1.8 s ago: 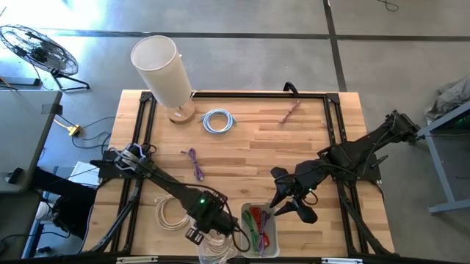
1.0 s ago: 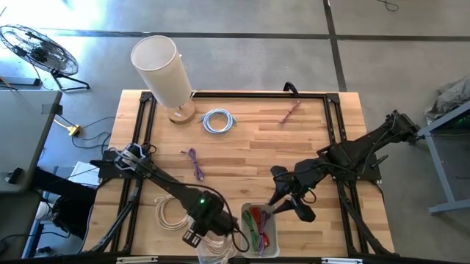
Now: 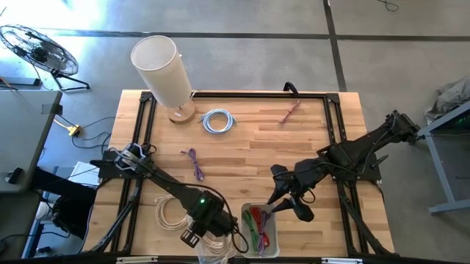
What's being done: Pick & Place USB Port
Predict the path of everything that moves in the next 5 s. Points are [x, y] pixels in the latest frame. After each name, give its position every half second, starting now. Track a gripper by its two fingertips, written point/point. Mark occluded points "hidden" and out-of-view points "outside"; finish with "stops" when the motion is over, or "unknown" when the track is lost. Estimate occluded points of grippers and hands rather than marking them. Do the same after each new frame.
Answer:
robot's left gripper: [206, 225]/[202, 231] [207, 222]/[202, 230] [207, 216]/[196, 231] [211, 203]/[202, 221] [187, 190]/[187, 210] [193, 202]/[185, 222] [208, 204]/[204, 225] [195, 198]/[191, 218] [177, 190]/[166, 206] [174, 190]/[163, 203] [183, 192]/[173, 206]
robot's right gripper: [272, 212]/[268, 205] [272, 212]/[268, 205] [272, 212]/[268, 205] [272, 212]/[269, 205] [272, 211]/[269, 204] [268, 205]/[265, 198] [264, 200]/[261, 193] [262, 197]/[260, 191] [258, 192]/[257, 185] stops

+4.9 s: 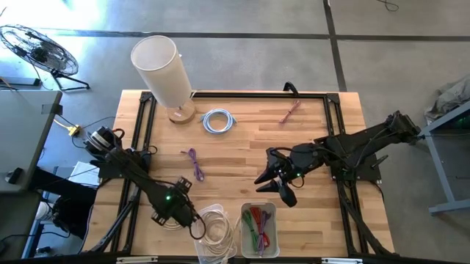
white coiled cable: [173, 212] [173, 212] [173, 212] [172, 211] [170, 208] [176, 202] [197, 195] [213, 201] [218, 214] [216, 222] [213, 231]
robot's left gripper: [181, 193]/[171, 207] [188, 187]/[180, 202] [186, 191]/[178, 206] [185, 193]/[180, 204] [177, 194]/[177, 195] [178, 183]/[178, 183] [195, 173]/[195, 173] [204, 187]/[204, 187] [212, 205]/[212, 205] [207, 220]/[207, 220] [201, 225]/[201, 226]
robot's right gripper: [256, 190]/[254, 184] [257, 192]/[255, 185] [261, 198]/[259, 191] [261, 197]/[259, 191] [260, 197]/[258, 190] [261, 198]/[259, 191] [266, 204]/[263, 197] [273, 199]/[270, 192] [282, 193]/[279, 186] [293, 198]/[289, 191] [297, 204]/[294, 196]

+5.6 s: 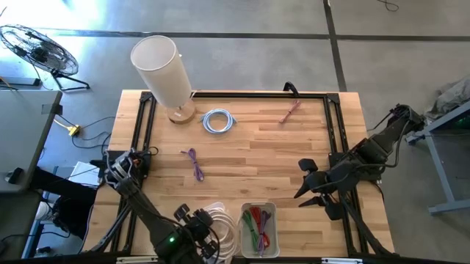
robot's left gripper: [209, 221]/[210, 222] [213, 219]/[213, 219] [211, 221]/[212, 221] [212, 223]/[212, 223] [209, 222]/[212, 226] [209, 221]/[212, 225] [204, 216]/[207, 220] [218, 192]/[218, 197] [229, 154]/[227, 158] [248, 130]/[247, 135] [235, 121]/[233, 126]
robot's right gripper: [299, 207]/[295, 199] [299, 207]/[296, 200] [299, 206]/[295, 198] [300, 207]/[296, 199] [301, 208]/[298, 201] [302, 208]/[298, 200] [302, 207]/[298, 200] [286, 175]/[285, 167] [284, 147]/[285, 139] [290, 115]/[293, 108] [296, 114]/[298, 107]

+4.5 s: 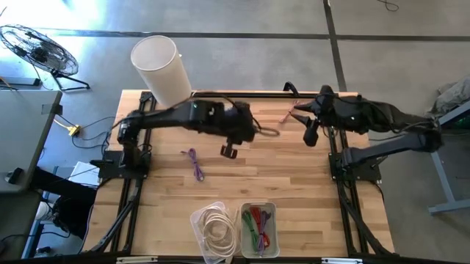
robot's left gripper: [248, 130]/[247, 135] [235, 121]/[233, 126] [209, 113]/[208, 118] [197, 117]/[197, 122] [202, 120]/[202, 126] [204, 119]/[204, 125] [207, 123]/[207, 128] stops

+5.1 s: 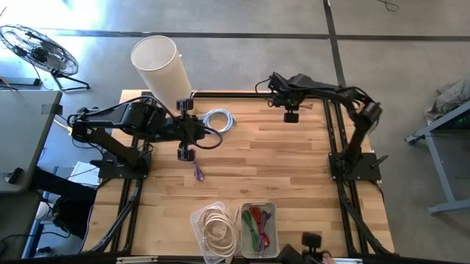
pink bundled cable: [296, 106] [292, 124] [278, 162] [264, 201] [258, 229] [256, 227] [261, 227] [258, 229] [254, 227] stops
robot's left gripper: [205, 126]/[205, 131] [193, 123]/[193, 128] [189, 128]/[189, 133] [196, 158]/[195, 163] [202, 177]/[201, 182] [200, 182]/[199, 187] [196, 181]/[194, 186] [193, 174]/[191, 178] [188, 169]/[186, 172] [181, 164]/[178, 167] [188, 159]/[185, 162]
robot's right gripper: [294, 105]/[294, 104] [288, 121]/[289, 121] [278, 158]/[278, 158] [258, 198]/[258, 198] [253, 230]/[253, 229] [252, 225]/[252, 225] [255, 220]/[255, 220] [254, 229]/[257, 228] [244, 228]/[252, 223] [238, 222]/[244, 214] [246, 193]/[249, 181]

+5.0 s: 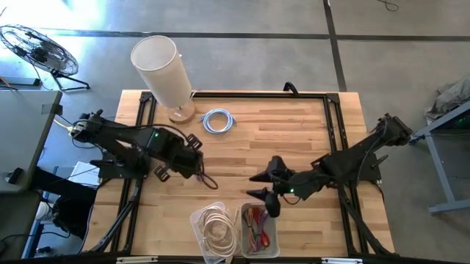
purple bundled cable: [195, 164] [195, 164] [195, 164] [195, 164] [195, 164] [195, 164] [197, 165] [199, 166] [202, 167] [208, 147] [211, 155]
robot's left gripper: [188, 159]/[185, 162] [190, 155]/[187, 158] [190, 165]/[186, 167] [197, 161]/[194, 164] [199, 157]/[190, 164] [195, 161]/[186, 166] [200, 158]/[191, 163] [195, 162]/[194, 162] [197, 165]/[197, 166] [205, 146]/[205, 146] [213, 152]/[213, 153]
robot's right gripper: [246, 193]/[249, 181] [253, 188]/[257, 176] [255, 181]/[259, 168] [253, 178]/[257, 166] [250, 178]/[254, 166] [249, 180]/[253, 168] [249, 180]/[252, 168] [249, 181]/[251, 168] [248, 186]/[249, 171] [250, 172]/[253, 157] [250, 159]/[256, 143]

